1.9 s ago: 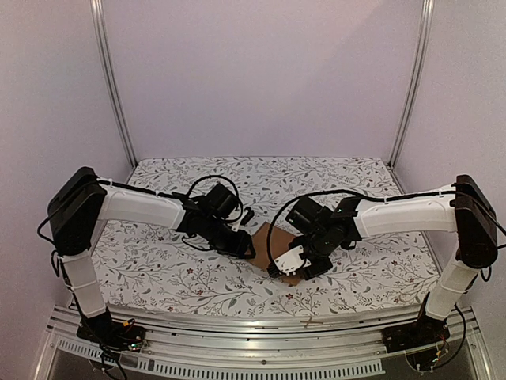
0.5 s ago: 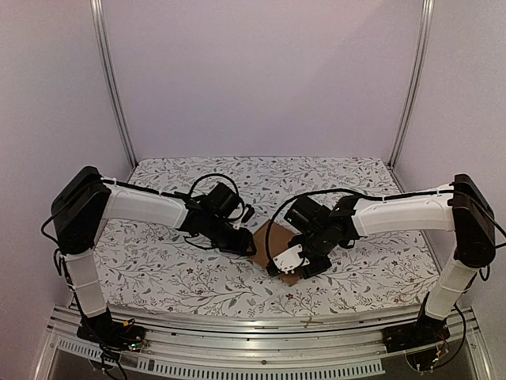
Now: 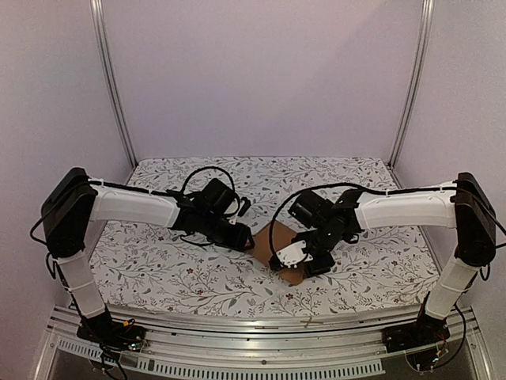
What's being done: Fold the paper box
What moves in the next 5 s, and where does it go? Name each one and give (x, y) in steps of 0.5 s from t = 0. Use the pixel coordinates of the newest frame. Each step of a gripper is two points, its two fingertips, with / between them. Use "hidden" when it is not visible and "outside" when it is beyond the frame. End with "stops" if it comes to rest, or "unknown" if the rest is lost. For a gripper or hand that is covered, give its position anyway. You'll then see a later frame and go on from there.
brown cardboard box: (283, 252) (284, 252) (284, 250) (286, 246) (295, 235) (303, 227) (306, 227) (312, 230) (330, 231) (337, 233) (316, 240)
robot's left gripper: (240, 243)/(253, 246) (230, 235)/(244, 238) (222, 247)/(236, 250) (222, 248)/(236, 251) (220, 249)/(234, 252) (241, 243)/(255, 245) (270, 224)/(282, 225) (291, 214)/(303, 214) (309, 217)/(320, 217) (322, 223)/(332, 222) (307, 229)/(318, 229)
robot's right gripper: (305, 277)/(296, 255) (304, 240)/(303, 222) (305, 244)/(308, 237) (309, 234)/(311, 233) (316, 236)/(318, 235) (320, 235)/(322, 234) (325, 236)/(328, 235) (329, 243)/(333, 242) (341, 241)/(345, 240) (351, 238)/(357, 238) (326, 235)/(329, 238)

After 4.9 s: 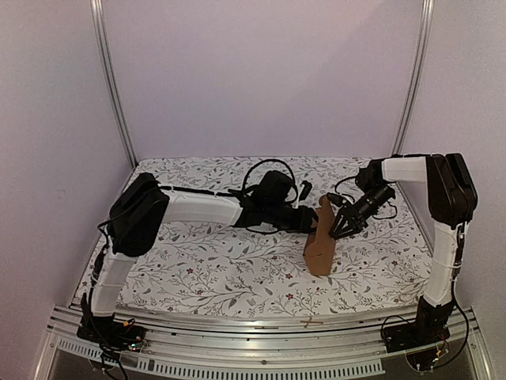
brown cardboard box: (320, 240) (286, 241) (287, 241) (303, 248) (320, 255) (323, 256) (323, 256) (321, 258) (312, 261) (301, 260) (301, 260)
robot's left gripper: (312, 227)/(323, 227) (277, 231)/(288, 230) (278, 232)/(289, 231) (289, 230)/(300, 229) (316, 246)/(327, 249) (297, 255)/(309, 261) (277, 277)/(286, 284) (295, 283)/(302, 289) (271, 257)/(279, 262) (248, 242)/(259, 247) (263, 235)/(278, 239)
robot's right gripper: (331, 234)/(334, 237) (295, 235)/(299, 238) (307, 240)/(311, 243) (327, 223)/(331, 224) (373, 214)/(379, 216) (358, 232)/(361, 228) (338, 216)/(341, 210) (329, 229)/(332, 227) (337, 249)/(340, 246) (342, 252)/(344, 248) (334, 215)/(341, 199)

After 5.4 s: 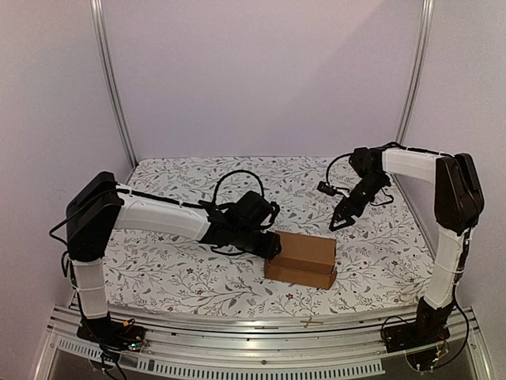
brown cardboard box: (301, 260) (286, 246) (284, 241) (287, 241) (288, 244) (287, 249) stops
robot's left gripper: (266, 246)/(279, 249) (254, 230)/(266, 234) (253, 224)/(264, 229) (259, 223)/(268, 230) (261, 221)/(270, 229) (247, 222)/(259, 232) (238, 234)/(249, 242) (243, 238)/(251, 244) (248, 239)/(251, 241) stops
robot's right gripper: (331, 230)/(337, 220) (329, 259)/(332, 251) (324, 244)/(327, 226) (318, 198)/(326, 189) (311, 242)/(317, 233) (320, 255)/(324, 245) (318, 274)/(313, 248) (311, 279)/(303, 253) (307, 278)/(301, 255) (303, 279)/(297, 252) (301, 273)/(297, 250)

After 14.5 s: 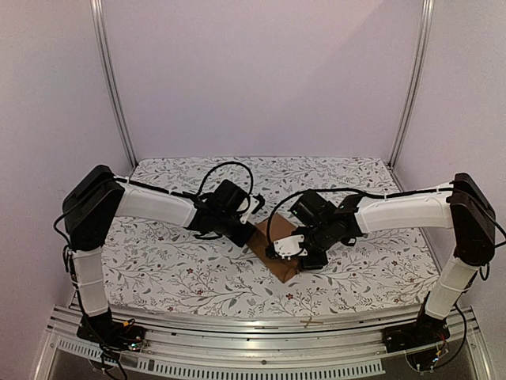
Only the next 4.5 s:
brown cardboard box: (281, 247) (281, 248) (281, 247) (282, 246) (283, 245) (285, 249) (287, 250) (287, 250) (289, 251) (291, 252)
robot's left gripper: (252, 235)/(253, 235) (253, 235)/(253, 235) (254, 233)/(254, 233) (257, 230)/(257, 230) (261, 228)/(262, 228) (254, 227)/(258, 230) (248, 221)/(257, 227) (250, 230)/(260, 236) (262, 236)/(263, 236) (264, 236)/(265, 237)
robot's right gripper: (297, 271)/(293, 250) (298, 274)/(293, 251) (298, 273)/(293, 252) (299, 273)/(293, 252) (299, 273)/(293, 252) (301, 275)/(295, 252) (309, 251)/(308, 227) (309, 246)/(312, 226) (308, 251)/(311, 231) (308, 252)/(311, 233)

